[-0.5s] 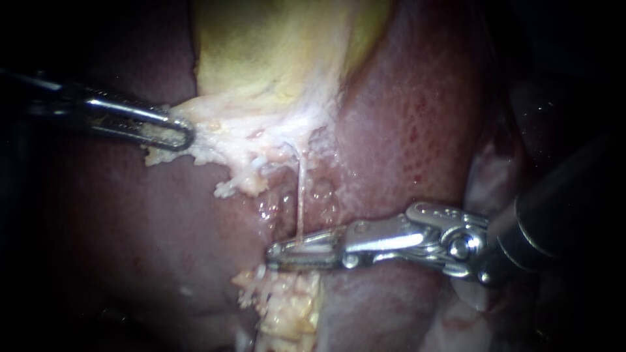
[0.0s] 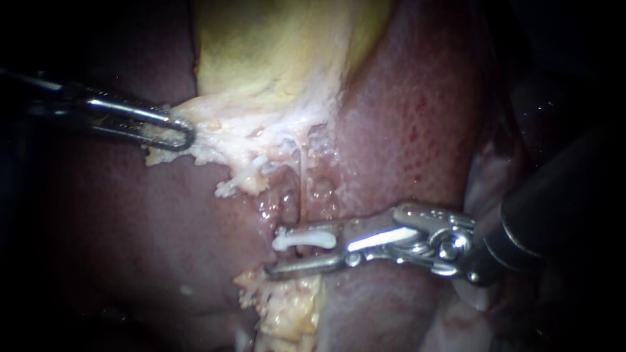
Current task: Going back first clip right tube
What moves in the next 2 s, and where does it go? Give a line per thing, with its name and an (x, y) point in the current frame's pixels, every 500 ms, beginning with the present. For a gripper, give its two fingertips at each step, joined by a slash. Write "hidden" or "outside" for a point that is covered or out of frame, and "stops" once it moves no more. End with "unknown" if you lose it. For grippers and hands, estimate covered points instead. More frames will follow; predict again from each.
left gripper: (195, 134)/(190, 142) (192, 134)/(187, 142) (189, 134)/(184, 142) (190, 134)/(185, 142) (218, 144)/(212, 152)
right gripper: (277, 233)/(266, 273) (309, 217)/(303, 264) (341, 200)/(339, 255) (368, 185)/(373, 243) (372, 176)/(376, 238)

